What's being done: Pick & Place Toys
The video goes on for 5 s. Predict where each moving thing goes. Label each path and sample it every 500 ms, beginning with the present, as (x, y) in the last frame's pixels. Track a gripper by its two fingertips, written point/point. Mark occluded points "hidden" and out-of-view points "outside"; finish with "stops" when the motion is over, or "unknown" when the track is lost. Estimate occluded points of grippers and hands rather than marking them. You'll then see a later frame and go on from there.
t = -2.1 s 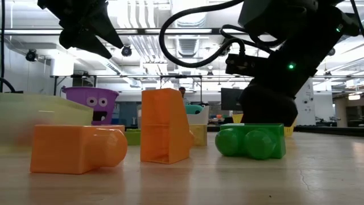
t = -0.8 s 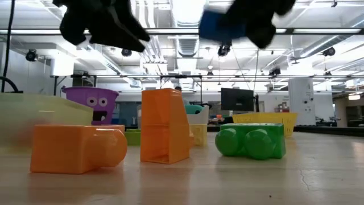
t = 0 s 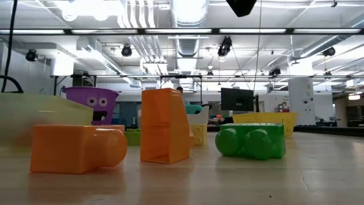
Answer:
robot's left gripper: outside outside outside outside outside outside outside outside (107, 17)/(106, 16) (59, 4)/outside outside
robot's right gripper: outside outside outside outside outside outside outside outside (217, 81)/(217, 82) (211, 90)/(211, 91) (206, 92)/(206, 92)

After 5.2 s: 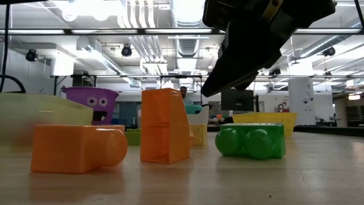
robot's right gripper: (204, 93)/(204, 93) (202, 104)/(202, 104) (234, 120)/(234, 120) (275, 118)/(275, 118) (298, 118)/(296, 118) (297, 118)/(296, 118) (297, 118)/(296, 118) (300, 118)/(299, 118) (301, 118)/(300, 118) (305, 118)/(304, 118) (310, 118)/(309, 118)

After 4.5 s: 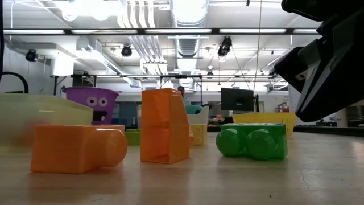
green two-stud toy block: (253, 142) (253, 142) (253, 142) (253, 142) (249, 142) (244, 141) (239, 141) stops
robot's left gripper: outside outside outside (9, 13)/(19, 8) (21, 101)/(27, 100) (15, 112)/(15, 110) (13, 126)/(13, 125) (5, 125)/(2, 123) outside outside outside
robot's right gripper: (305, 118)/(304, 118) (310, 118)/(309, 118) (316, 117)/(315, 117) (338, 120)/(336, 120) (303, 138)/(302, 138) (283, 137)/(282, 137) (273, 127)/(272, 128) (265, 120)/(264, 120) (253, 103)/(252, 103) stops

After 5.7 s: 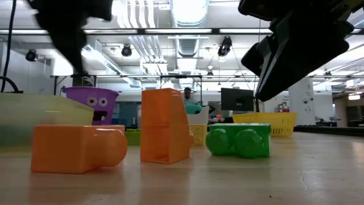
green two-stud toy block: (238, 141) (238, 141) (238, 141) (238, 141) (223, 138) (216, 139) (216, 139) (216, 139) (221, 138) (229, 120) (222, 54)
robot's left gripper: (87, 77)/(84, 70) (126, 55)/(128, 47) (131, 41)/(132, 32) (131, 41)/(133, 31) (132, 40)/(135, 29) (132, 40)/(135, 30) (132, 40)/(135, 30) (132, 41)/(135, 30) (132, 41)/(135, 30) (131, 41)/(136, 29) (160, 22)/(146, 13)
robot's right gripper: (260, 98)/(260, 99) (241, 88)/(240, 88) (250, 105)/(244, 112) (252, 111)/(248, 119) (251, 138)/(247, 140) (224, 140)/(227, 137) (202, 119)/(214, 121) (209, 137)/(220, 138) (214, 138)/(216, 138) (223, 113)/(224, 114) (214, 31)/(215, 37)

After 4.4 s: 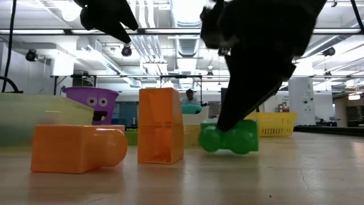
green two-stud toy block: (229, 136) (225, 63) (207, 18) hidden hidden hidden hidden hidden (154, 6) (102, 37) (44, 60)
robot's left gripper: (131, 42)/(136, 29) (157, 28)/(147, 19) outside outside outside outside outside outside outside (99, 35)/(98, 34) (32, 75)/(32, 75)
robot's right gripper: (223, 127)/(224, 127) (221, 51)/(221, 56) outside outside outside outside outside outside outside (215, 19)/(215, 20) (248, 71)/(247, 72)

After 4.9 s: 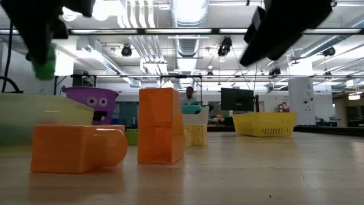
robot's left gripper: (44, 65)/(43, 64) (23, 108)/(22, 107) (14, 123)/(14, 123) (12, 124)/(12, 123) (18, 124)/(16, 123) (16, 116)/(6, 111) (80, 70)/(70, 61) (133, 83)/(136, 78) (134, 111)/(137, 106) (137, 119)/(141, 118) (135, 124)/(139, 124)
robot's right gripper: (244, 62)/(243, 63) (255, 91)/(254, 91) (251, 83)/(250, 83) (254, 83)/(253, 83) (253, 83)/(253, 84) (253, 83)/(252, 84) (255, 83)/(254, 84) (261, 86)/(261, 87) (268, 95)/(267, 95) (271, 98)/(271, 98) (271, 95)/(270, 95)

